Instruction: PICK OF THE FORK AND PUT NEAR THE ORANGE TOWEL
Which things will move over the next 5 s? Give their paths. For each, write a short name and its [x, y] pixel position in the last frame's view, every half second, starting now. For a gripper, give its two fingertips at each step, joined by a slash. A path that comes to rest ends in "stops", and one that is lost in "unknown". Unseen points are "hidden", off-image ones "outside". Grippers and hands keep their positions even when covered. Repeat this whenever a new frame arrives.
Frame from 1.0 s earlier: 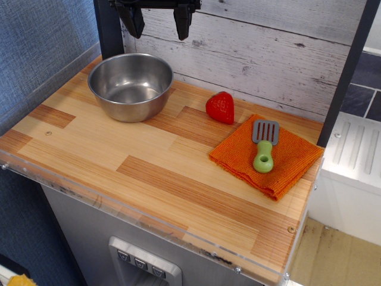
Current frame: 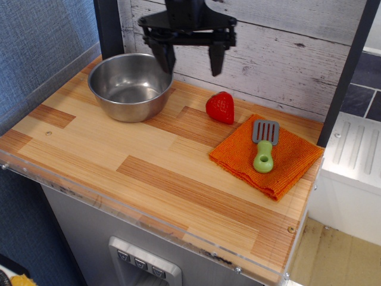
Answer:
gray spatula with green handle: [265, 145] [265, 145] [265, 145] [265, 146] [265, 146] [265, 144] [264, 133] [251, 78] [202, 67] [182, 97] [170, 123]
black robot gripper: [168, 73]/[215, 75] [204, 103]/[253, 106] [236, 146]/[286, 154] [241, 152]/[283, 158] [247, 157]/[279, 162] [251, 159]/[276, 163] [249, 147]/[276, 151] [237, 93]/[262, 96] [187, 81]/[211, 85] [168, 109]/[189, 114] [154, 134]/[176, 141]

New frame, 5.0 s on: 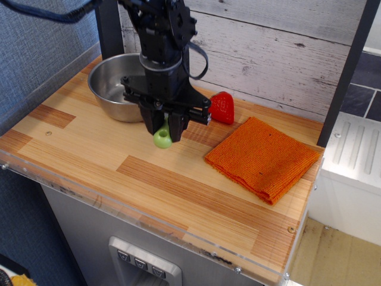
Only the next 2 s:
gray spatula with green handle: [170, 123] [176, 124] [181, 126] stops
black robot gripper: [154, 134]/[176, 141] [158, 138]/[181, 145] [161, 143]/[187, 150] [158, 137]/[195, 147] [162, 114]/[203, 124]

